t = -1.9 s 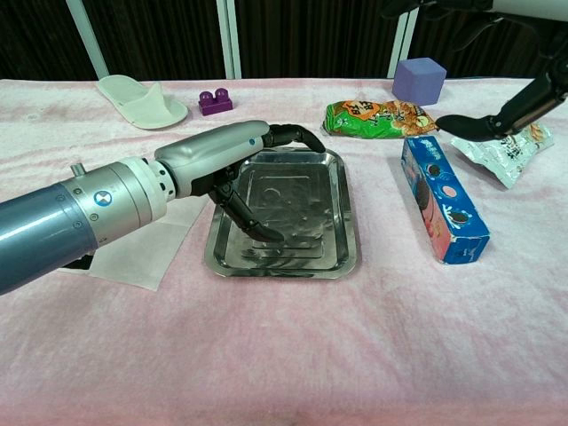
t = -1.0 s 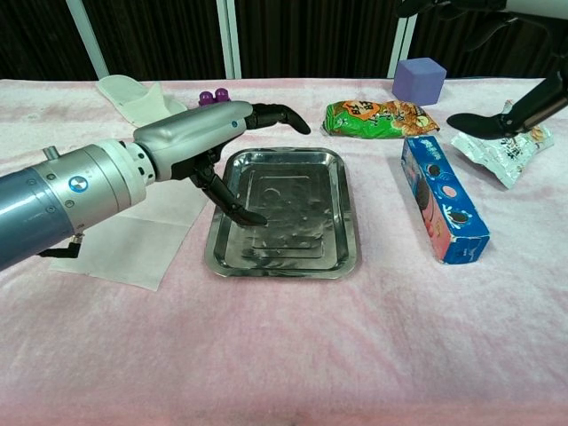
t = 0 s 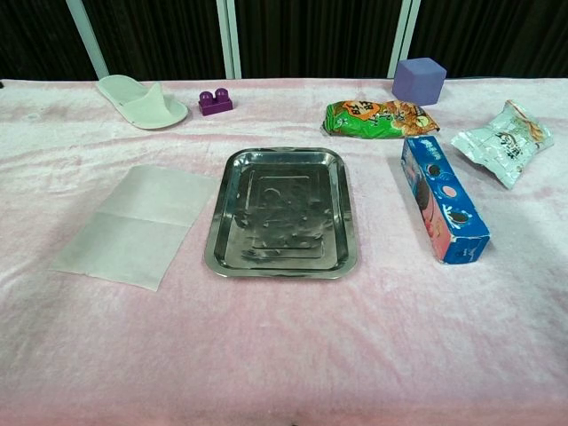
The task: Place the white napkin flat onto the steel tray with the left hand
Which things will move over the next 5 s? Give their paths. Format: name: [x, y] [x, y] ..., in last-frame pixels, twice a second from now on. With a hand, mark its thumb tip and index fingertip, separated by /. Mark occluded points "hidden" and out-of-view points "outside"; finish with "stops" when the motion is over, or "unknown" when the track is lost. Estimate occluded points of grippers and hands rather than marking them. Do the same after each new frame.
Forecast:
white napkin: [138, 225] [138, 225] [138, 225] [138, 225] [138, 225] [138, 222] [139, 212] [149, 190] [158, 153] [189, 141] [238, 169]
left hand: outside outside [37, 259]/[77, 187] [73, 278]/[110, 217] [91, 282]/[117, 239] [97, 270]/[108, 253] [96, 249]/[100, 244] [116, 192]/[120, 187] [140, 128]/[144, 125] [172, 113]/[177, 111] [212, 157]/[216, 156]

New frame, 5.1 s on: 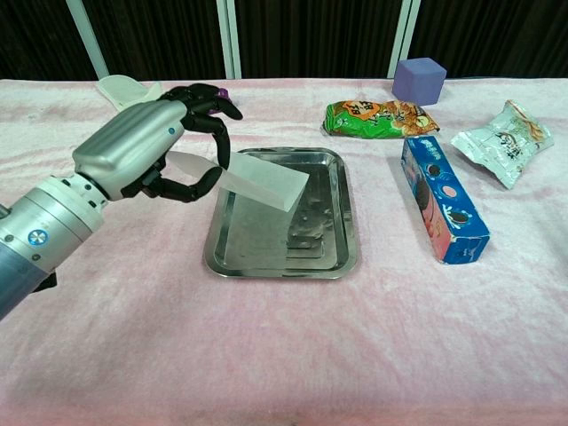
white napkin: [248, 177] [272, 184] [288, 193] [290, 198] [287, 191] [286, 190] [286, 196] [284, 201] stops
left hand: [220, 169]/[225, 168] [242, 205]/[246, 203] [264, 220]/[268, 218] [260, 225]/[263, 223] [265, 214]/[267, 211] [280, 217]/[282, 213] [290, 230]/[292, 221] [299, 225]/[307, 203] [257, 225]/[292, 172] [257, 197]/[289, 154] [259, 214]/[289, 178]

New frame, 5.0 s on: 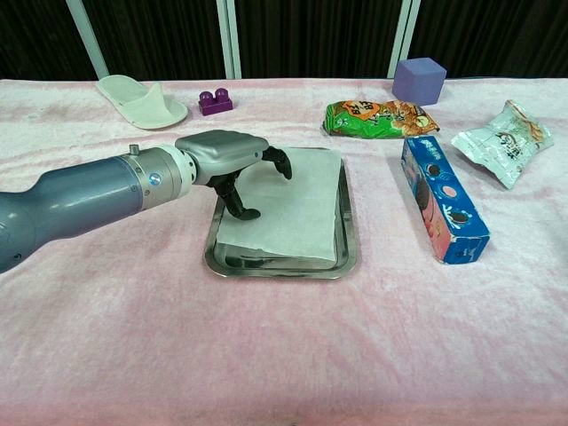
white napkin: [284, 203] [284, 203] [287, 205] [292, 209] [294, 211] [296, 215] [296, 216] [292, 215] [289, 216] [281, 214] [284, 214]
left hand: [259, 214]/[289, 178] [262, 222]/[290, 186] [271, 225]/[293, 193] [279, 231]/[298, 196] [280, 235]/[296, 198] [279, 237]/[298, 201] [276, 237]/[298, 204] [270, 236]/[293, 203] [265, 237]/[290, 205] [255, 235]/[282, 202] [258, 234]/[285, 202]

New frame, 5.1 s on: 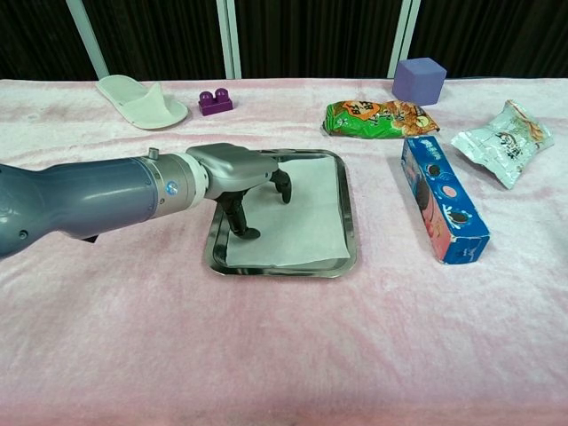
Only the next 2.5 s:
left hand: [259, 233]/[287, 202] [259, 234]/[289, 203] [259, 231]/[291, 198] [250, 202]/[281, 165] [186, 156]/[221, 109] outside

